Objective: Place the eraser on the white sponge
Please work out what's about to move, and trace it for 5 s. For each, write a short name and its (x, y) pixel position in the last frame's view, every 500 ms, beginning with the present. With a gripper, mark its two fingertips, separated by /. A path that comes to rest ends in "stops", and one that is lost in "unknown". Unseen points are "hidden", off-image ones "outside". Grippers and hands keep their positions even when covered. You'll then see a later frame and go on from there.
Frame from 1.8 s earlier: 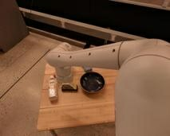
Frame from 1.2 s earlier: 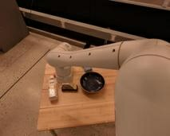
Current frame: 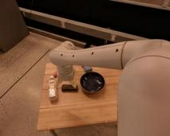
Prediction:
robot's right gripper: (59, 86)/(75, 87) (62, 80)/(77, 85) (65, 80)/(79, 86) (63, 87)/(80, 87) (65, 95)/(80, 87) (66, 96)/(79, 86) (63, 99)/(71, 83) (61, 101)/(63, 83) (61, 100)/(62, 82) (66, 90)/(67, 75) (61, 90)/(59, 76)

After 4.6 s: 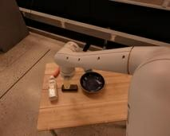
robot's right gripper: (66, 89)/(66, 75) (61, 90)/(59, 76) (62, 91)/(62, 78) (64, 89)/(65, 77) (63, 91)/(63, 81) (65, 94)/(63, 85) (66, 90)/(63, 82) (63, 93)/(60, 85) (65, 92)/(62, 83) (65, 94)/(61, 85) (65, 95)/(63, 87)

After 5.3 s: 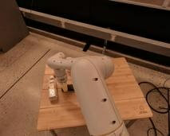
black eraser: (70, 88) (70, 81) (71, 73) (72, 70) (82, 62) (92, 58) (93, 57) (89, 59) (87, 63) (87, 65) (88, 66)
robot's right gripper: (64, 93)/(63, 89) (64, 90)/(63, 90) (63, 75)/(63, 74) (65, 70)/(65, 69) (75, 63)/(75, 62) (86, 57)/(86, 56) (88, 56)/(88, 55) (84, 58)/(84, 57) (82, 62)/(82, 62) (82, 67)/(82, 64) (83, 70)/(84, 61)

